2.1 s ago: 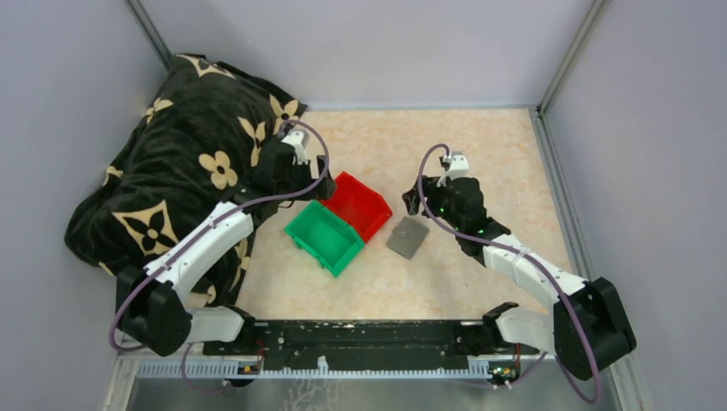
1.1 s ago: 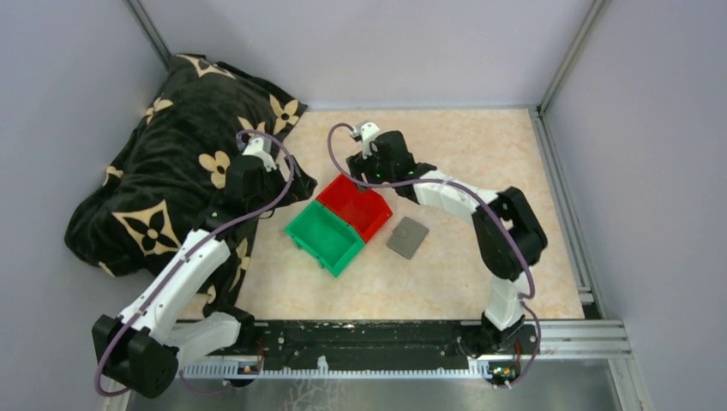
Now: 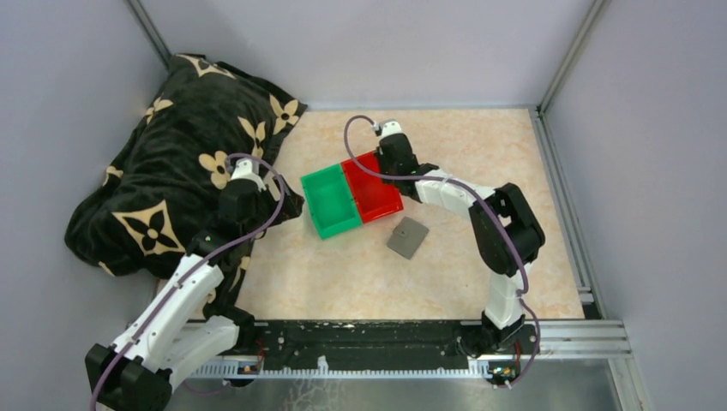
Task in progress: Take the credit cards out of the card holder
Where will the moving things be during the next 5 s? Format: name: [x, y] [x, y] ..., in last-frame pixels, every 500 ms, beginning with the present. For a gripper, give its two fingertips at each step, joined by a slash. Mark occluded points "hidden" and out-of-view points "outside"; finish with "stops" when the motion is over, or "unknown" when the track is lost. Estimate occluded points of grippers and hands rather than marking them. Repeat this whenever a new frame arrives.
grey card holder: [408, 237] [408, 237] [408, 237] [408, 237] [405, 240] [402, 249] [400, 253] [399, 253] [397, 255] stops
robot's left gripper: [274, 207]/[300, 198] [277, 218]/[303, 209] [318, 228]/[343, 226] [365, 249]/[367, 249] [378, 261]/[382, 262] [388, 256]/[394, 257] [365, 239]/[384, 240] [355, 262]/[361, 261] [368, 266]/[368, 266] [372, 265]/[378, 265] [372, 266]/[381, 265]
robot's right gripper: [385, 170]/[386, 169] [389, 173]/[408, 169] [389, 206]/[408, 201] [430, 210]/[430, 210] [420, 220]/[420, 220] [424, 246]/[424, 246] [418, 257]/[418, 257] [421, 234]/[421, 234] [417, 252]/[417, 252] [415, 250]/[422, 249] [395, 247]/[407, 242]

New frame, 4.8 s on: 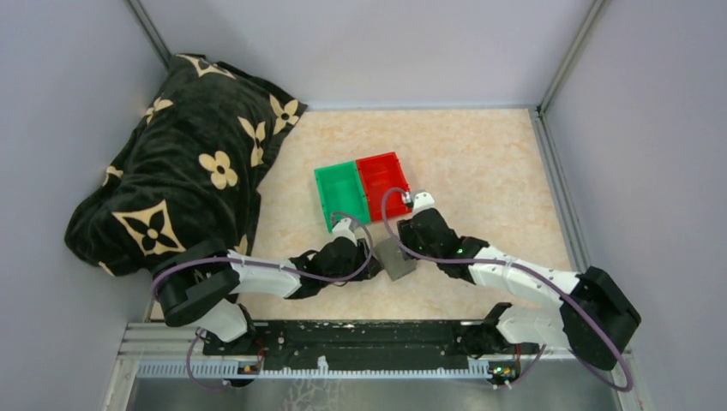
robot's left gripper: [373, 266]/[382, 265] [364, 267]/[372, 265] [363, 267]/[370, 265] [363, 267]/[370, 265] [372, 263]/[380, 262] [366, 249]/[387, 249] [357, 251]/[378, 250] [354, 252]/[375, 250] [348, 255]/[371, 252] [356, 252]/[380, 250] [354, 245]/[379, 244]
robot's right gripper: [401, 243]/[414, 239] [392, 253]/[404, 247] [395, 252]/[402, 248] [398, 249]/[398, 249] [394, 249]/[394, 249] [389, 239]/[389, 239] [393, 240]/[393, 240] [391, 241]/[391, 241] [391, 239]/[391, 239] [420, 225]/[420, 225] [425, 233]/[438, 233]

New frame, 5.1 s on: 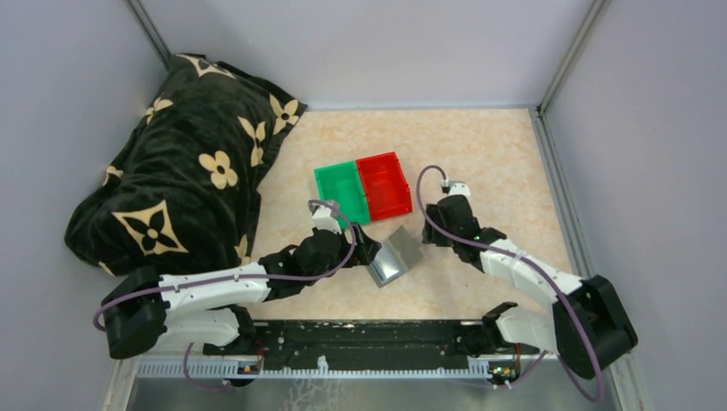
robot's left gripper: [354, 245]/[378, 244] [355, 255]/[377, 254] [374, 254]/[396, 253] [377, 252]/[393, 252] [418, 247]/[418, 247] [415, 257]/[415, 257] [410, 258]/[410, 258] [389, 248]/[404, 248] [375, 261]/[395, 261] [373, 259]/[392, 259] [382, 255]/[401, 254]
robot's right gripper: [425, 231]/[443, 232] [402, 229]/[419, 226] [408, 238]/[408, 238] [431, 244]/[431, 244] [434, 248]/[434, 248] [432, 241]/[441, 241] [429, 247]/[429, 247] [427, 252]/[427, 252] stops

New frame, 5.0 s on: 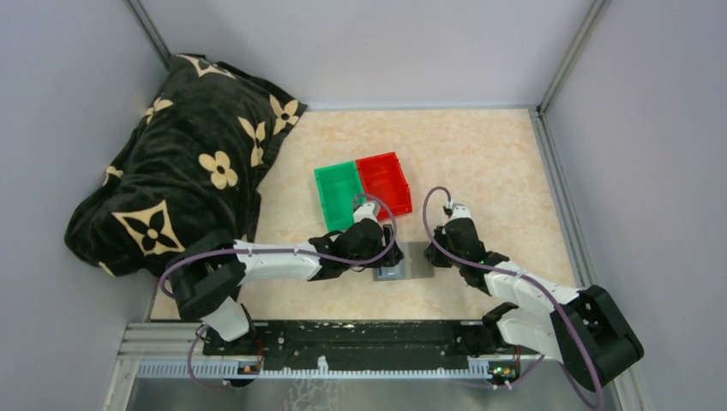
grey card holder: [403, 260] [403, 260] [405, 260] [410, 261] [421, 261] [426, 259] [430, 259] [433, 260] stops
robot's left gripper: [382, 255]/[401, 254] [381, 256]/[400, 256] [382, 258]/[400, 258] [391, 260]/[409, 260] [403, 256]/[419, 256] [406, 257]/[422, 257] [409, 254]/[425, 255] [417, 251]/[429, 253] [429, 256]/[429, 256] [438, 266]/[441, 267] [442, 273]/[448, 275]
robot's right gripper: [425, 252]/[425, 252] [425, 252]/[425, 252] [425, 252]/[425, 252] [425, 251]/[425, 251] [426, 253]/[426, 253] [429, 252]/[429, 252] [433, 250]/[433, 250] [440, 239]/[440, 239] [445, 239]/[445, 239] stops

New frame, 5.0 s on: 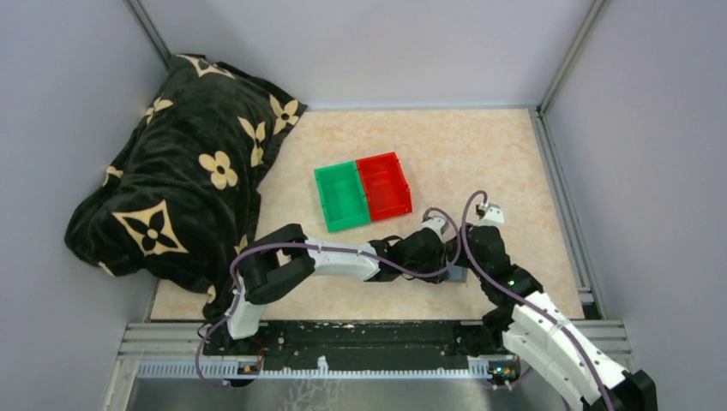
robot's left gripper: [441, 273]/[447, 275] [427, 264]/[433, 266] [417, 260]/[422, 261] stops
robot's right gripper: [447, 243]/[447, 243] [440, 257]/[440, 257] [436, 254]/[443, 257] [436, 257]/[442, 259] [439, 255]/[441, 256] [436, 253]/[438, 254] [434, 252]/[435, 252] [431, 252]/[433, 252] stops

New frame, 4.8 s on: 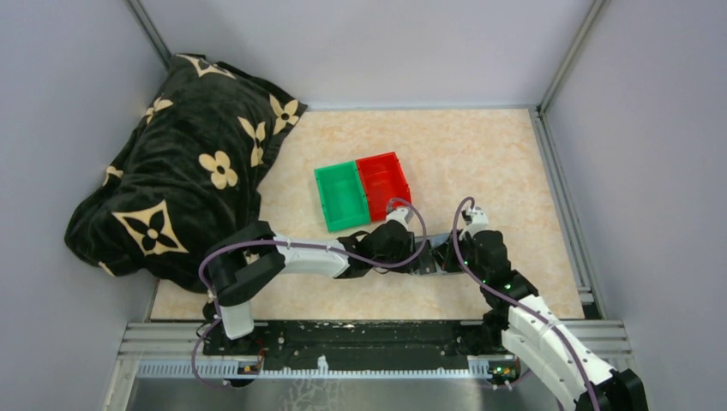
grey card holder: [436, 253] [436, 255] [436, 251] [423, 254] [410, 264] [410, 266] stops
robot's left gripper: [416, 262]/[420, 263] [415, 262]/[419, 262] [406, 261]/[410, 261] [395, 256]/[399, 256] [377, 240]/[382, 240] [393, 255]/[393, 255] [395, 261]/[395, 261] stops
robot's right gripper: [429, 251]/[429, 251] [430, 252]/[430, 252] [430, 246]/[430, 246] [416, 250]/[416, 250] [411, 257]/[411, 257] [411, 260]/[411, 260] [412, 260]/[412, 260] [411, 260]/[411, 260] [407, 260]/[410, 260] [404, 259]/[406, 259] [400, 270]/[402, 270]

